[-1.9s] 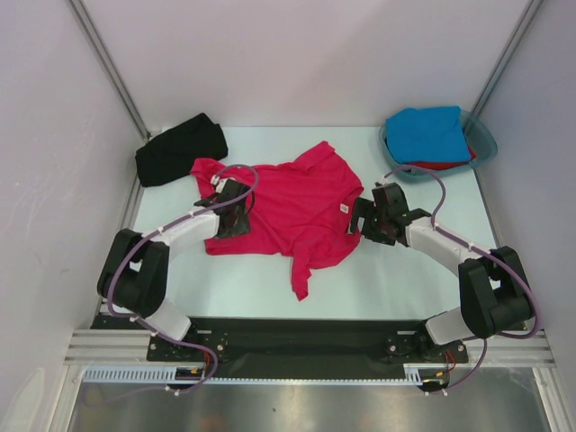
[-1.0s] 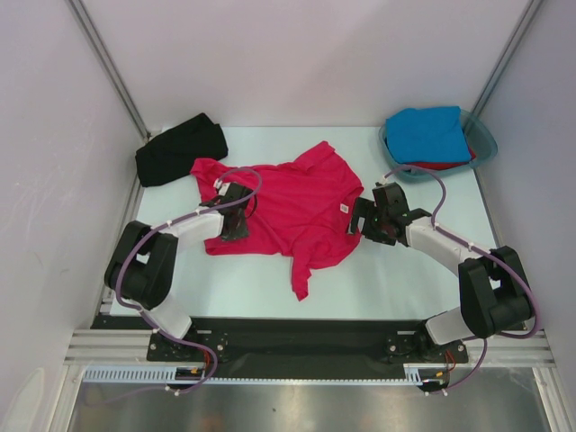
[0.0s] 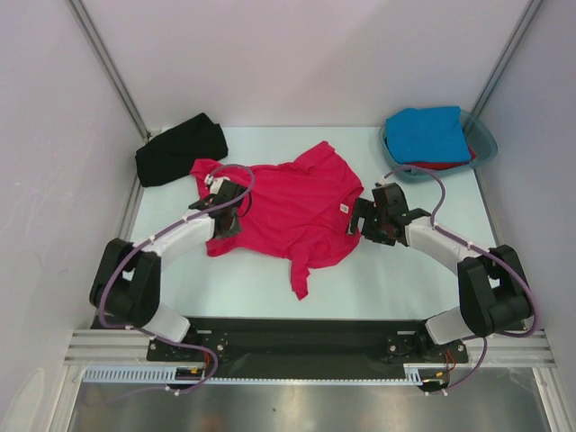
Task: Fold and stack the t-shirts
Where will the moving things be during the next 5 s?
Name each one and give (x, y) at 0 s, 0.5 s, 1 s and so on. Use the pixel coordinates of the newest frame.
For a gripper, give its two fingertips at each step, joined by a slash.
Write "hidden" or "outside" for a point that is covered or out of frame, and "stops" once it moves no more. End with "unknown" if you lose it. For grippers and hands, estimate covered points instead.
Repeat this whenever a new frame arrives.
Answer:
red t-shirt: (287, 209) (287, 208) (286, 209) (284, 211) (277, 214) (275, 215) (275, 215) (276, 216) (281, 221) (291, 234) (293, 237)
robot's left gripper: (227, 232)/(227, 232) (222, 230)/(222, 230) (215, 230)/(216, 230) (209, 230)/(209, 230) (161, 242)/(168, 236) (156, 249)/(180, 229) (174, 243)/(198, 228) (179, 242)/(203, 228) (181, 241)/(205, 228) (186, 239)/(211, 228) (193, 223)/(220, 212)
robot's right gripper: (347, 231)/(373, 238) (347, 232)/(372, 239) (346, 233)/(372, 240) (346, 233)/(371, 240) (345, 234)/(370, 241) (344, 236)/(367, 245) (336, 234)/(351, 242) (342, 251)/(342, 251) (362, 248)/(362, 248) (389, 269)/(389, 269) (380, 205)/(406, 217)

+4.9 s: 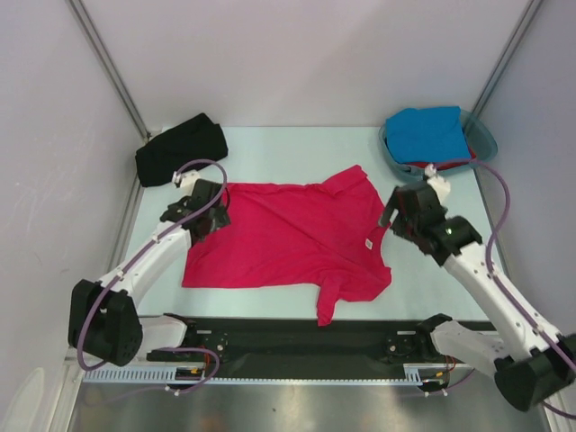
robot's left gripper: (190, 230)/(217, 219) (202, 207)/(226, 201) (197, 204)/(212, 201) (196, 207)/(213, 205) (202, 206)/(221, 204) (207, 206)/(213, 205) (201, 209)/(201, 209) (185, 200)/(187, 200) (185, 202)/(192, 200) (225, 195)/(239, 191) (227, 195)/(240, 191)
robot's right gripper: (384, 218)/(411, 230) (358, 195)/(382, 203) (357, 191)/(381, 198) (357, 191)/(381, 199) (355, 192)/(379, 199) (355, 193)/(379, 200) (358, 191)/(382, 198) (356, 192)/(379, 199) (354, 199)/(378, 205) (346, 190)/(362, 201) (335, 174)/(341, 185)

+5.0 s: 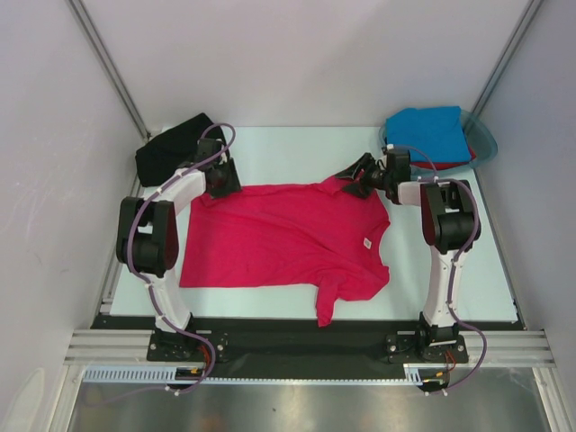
robot's left gripper: (227, 195)/(240, 191) (227, 196)/(240, 192) (227, 196)/(240, 192) (228, 198)/(240, 194) (228, 199)/(240, 195) (229, 199)/(242, 195) (231, 199)/(243, 195) (231, 199)/(243, 195) (235, 203)/(248, 200) stops
robot's right gripper: (336, 176)/(342, 187) (334, 173)/(339, 184) (332, 182)/(339, 192) (330, 181)/(334, 189) (327, 185)/(327, 185) (334, 174)/(334, 174) (330, 207)/(330, 207) (331, 228)/(351, 231) (345, 203)/(360, 206) (337, 197)/(347, 200) (337, 200)/(346, 203)

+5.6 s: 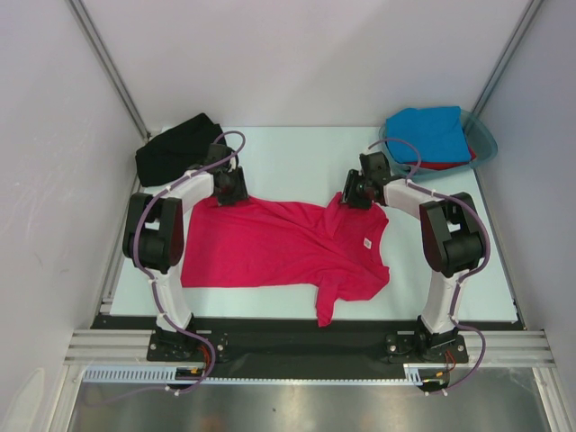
robot's right gripper: (341, 202)/(350, 205) (343, 204)/(346, 205) (344, 207)/(348, 208) (346, 207)/(350, 209) (343, 205)/(346, 206) (344, 207)/(344, 207) (351, 191)/(351, 191) (353, 231)/(353, 231) (367, 219)/(387, 225) (355, 201)/(370, 205) (354, 196)/(367, 200)

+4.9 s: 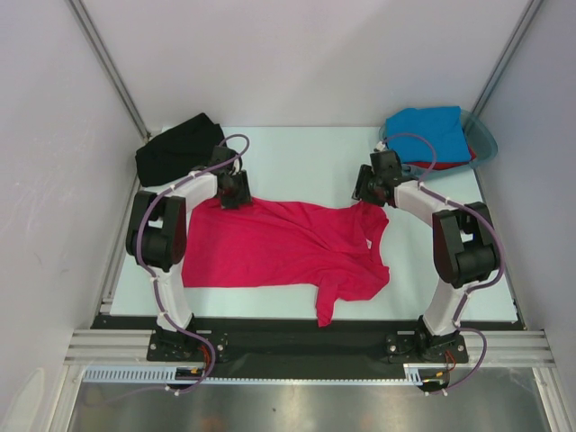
red t-shirt: (286, 247) (286, 247) (286, 247) (289, 242) (293, 236) stops
robot's left gripper: (239, 208)/(252, 205) (239, 208)/(252, 205) (239, 208)/(252, 205) (239, 208)/(251, 205) (238, 207)/(251, 204) (229, 206)/(251, 201) (212, 193)/(236, 186) (201, 195)/(224, 187) (203, 195)/(223, 186) (212, 199)/(225, 192) (212, 197)/(221, 192)
robot's right gripper: (354, 196)/(366, 200) (359, 198)/(372, 202) (355, 207)/(367, 211) (356, 197)/(356, 197) (361, 171)/(361, 171) (360, 162)/(370, 165) (346, 145)/(362, 147) (352, 155)/(370, 157) (355, 162)/(372, 164) (357, 164)/(375, 166) (358, 168)/(375, 171)

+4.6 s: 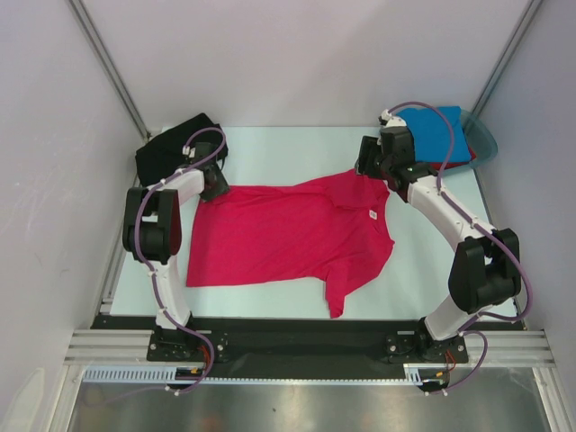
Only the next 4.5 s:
robot's left gripper: (213, 198)/(224, 193) (211, 197)/(221, 192) (213, 192)/(215, 191) (212, 194)/(217, 191) (216, 194)/(216, 194) (210, 175)/(210, 175) (206, 190)/(206, 190) (200, 206)/(200, 206) (194, 222)/(199, 221) (228, 199)/(233, 197)
robot's right gripper: (357, 165)/(375, 167) (358, 168)/(375, 171) (357, 169)/(375, 171) (357, 169)/(375, 172) (359, 170)/(376, 172) (359, 170)/(376, 172) (358, 173)/(375, 175) (353, 182)/(370, 183) (352, 186)/(369, 187) (334, 196)/(349, 198)

